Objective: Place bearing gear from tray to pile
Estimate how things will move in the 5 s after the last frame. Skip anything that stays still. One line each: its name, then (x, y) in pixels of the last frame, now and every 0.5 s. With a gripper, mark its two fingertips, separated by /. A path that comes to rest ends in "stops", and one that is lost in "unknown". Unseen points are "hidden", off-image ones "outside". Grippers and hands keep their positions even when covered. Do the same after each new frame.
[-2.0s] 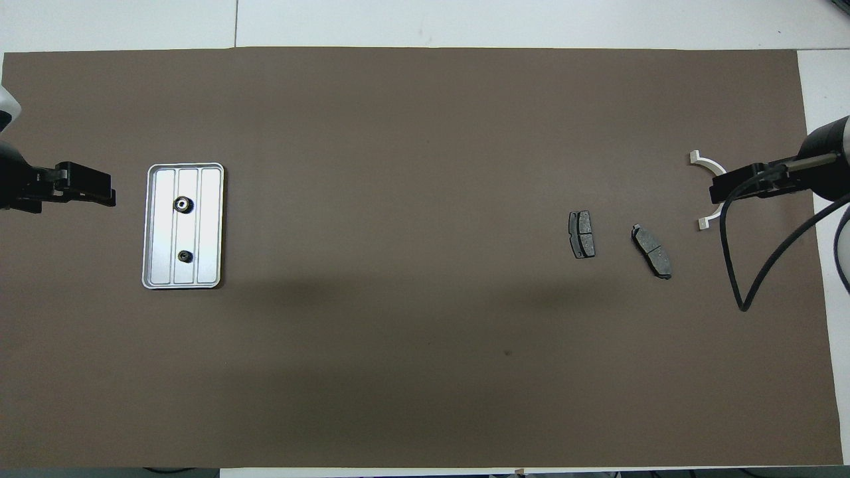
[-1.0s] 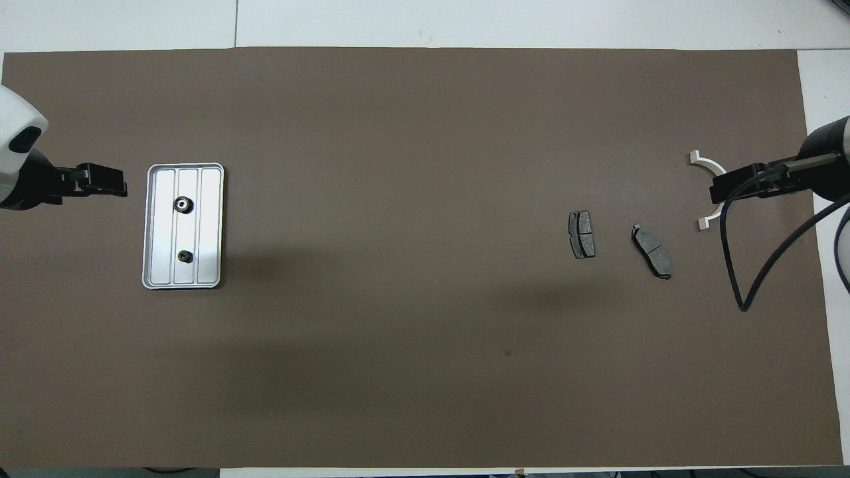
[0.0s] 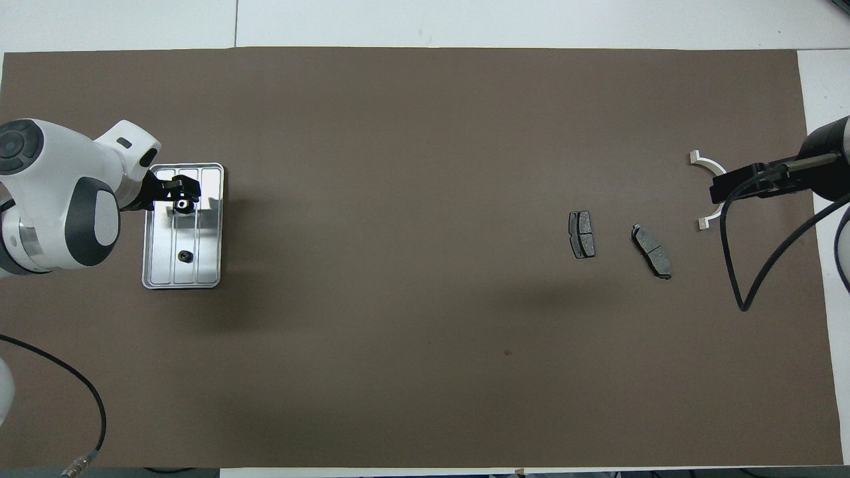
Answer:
larger black bearing gear with silver centre: (183, 204) (183, 204) (183, 204) hidden hidden hidden hidden (376, 226) (376, 226) (376, 226) hidden
robot's left gripper: (195, 196)/(154, 204) (200, 198)/(159, 206) (200, 201)/(167, 208) (197, 201)/(181, 204) (312, 185)/(295, 192) (385, 204)/(370, 213) (383, 220)/(368, 229) (354, 204)/(310, 222) (204, 230)/(155, 235) (204, 244)/(164, 248) (193, 249)/(159, 254)
robot's right gripper: (788, 184)/(717, 194) (790, 184)/(718, 194) (792, 184)/(720, 193) (792, 184)/(720, 193) (792, 184)/(720, 193) (793, 184)/(720, 193) (792, 183)/(720, 193) (781, 185)/(709, 194) (581, 206)/(516, 195) (450, 230)/(399, 211) (410, 225)/(366, 206)

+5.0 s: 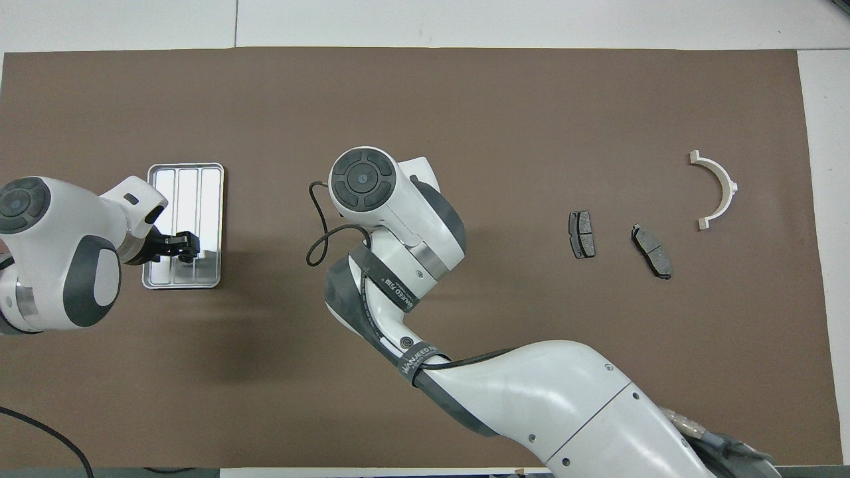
smaller black bearing gear: (185, 256) (185, 256) (185, 256) (185, 256) (185, 256) (182, 255) (209, 237) (247, 216) hidden (373, 215) (373, 215)
robot's left gripper: (194, 250)/(160, 254) (195, 251)/(166, 256) (195, 250)/(167, 254) (197, 250)/(168, 255) (195, 251)/(171, 255) (191, 252)/(179, 254) (180, 232)/(168, 235) (341, 211)/(330, 217) (377, 211)/(367, 216) (372, 196)/(341, 212) (198, 184)/(138, 208)
robot's right gripper: (409, 223)/(365, 205) (397, 229)/(355, 213) (396, 234)/(354, 219) (400, 234)/(359, 218) (384, 229)/(365, 222) (384, 228)/(368, 222) (479, 165)/(460, 164) (627, 116)/(606, 121) (649, 126)/(631, 131) (640, 142)/(624, 146) (639, 147)/(618, 152)

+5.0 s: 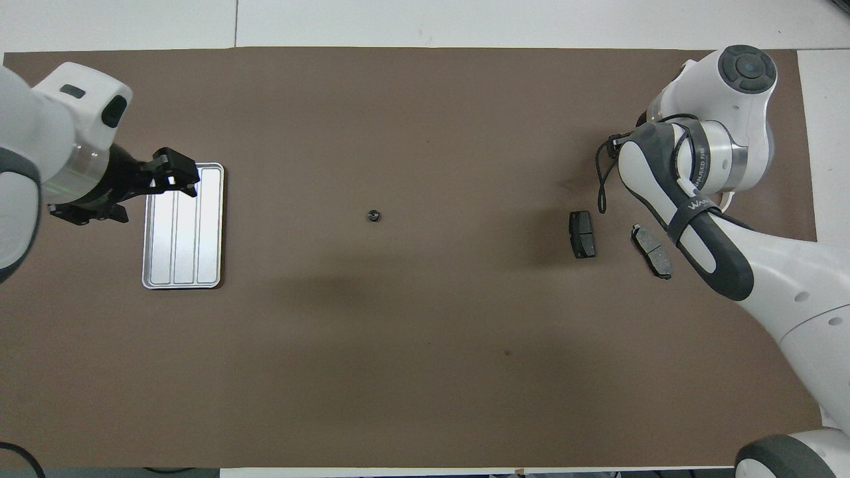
robot's left gripper: (188, 188)/(126, 212) (133, 203)/(68, 217) (124, 201)/(58, 214) (117, 199)/(51, 212) stops
robot's right gripper: (641, 147)/(617, 153) (629, 145)/(582, 153) (512, 193)/(461, 182) (433, 239)/(385, 220) (411, 249)/(368, 233) (401, 242)/(359, 227) (399, 239)/(365, 227) (397, 234)/(367, 223) (396, 228)/(366, 217) (391, 220)/(373, 213) (388, 218)/(375, 212)

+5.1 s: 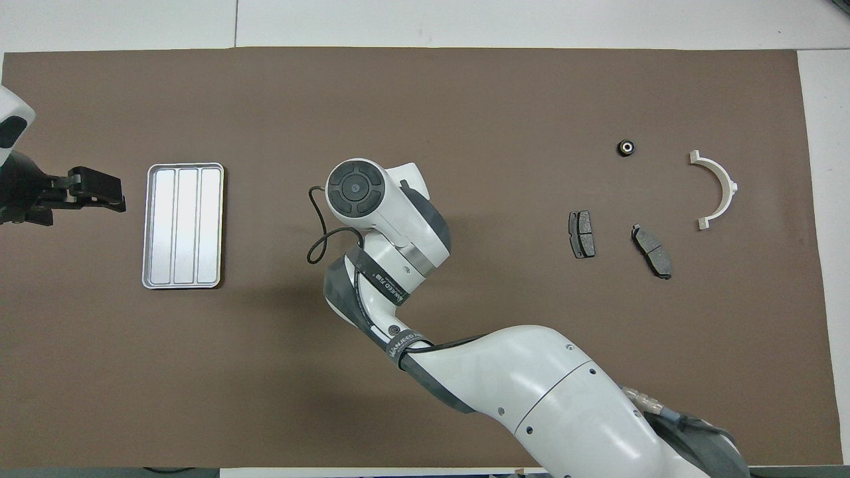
robot's right gripper: (390, 216)/(376, 211) (470, 155)/(454, 154) (578, 111)/(563, 113) (587, 126)/(573, 129) (589, 129)/(569, 133) (603, 120)/(559, 129) (636, 112)/(586, 122) (694, 117)/(633, 125) (773, 130)/(706, 148) (810, 161)/(736, 176) (813, 176)/(738, 188)

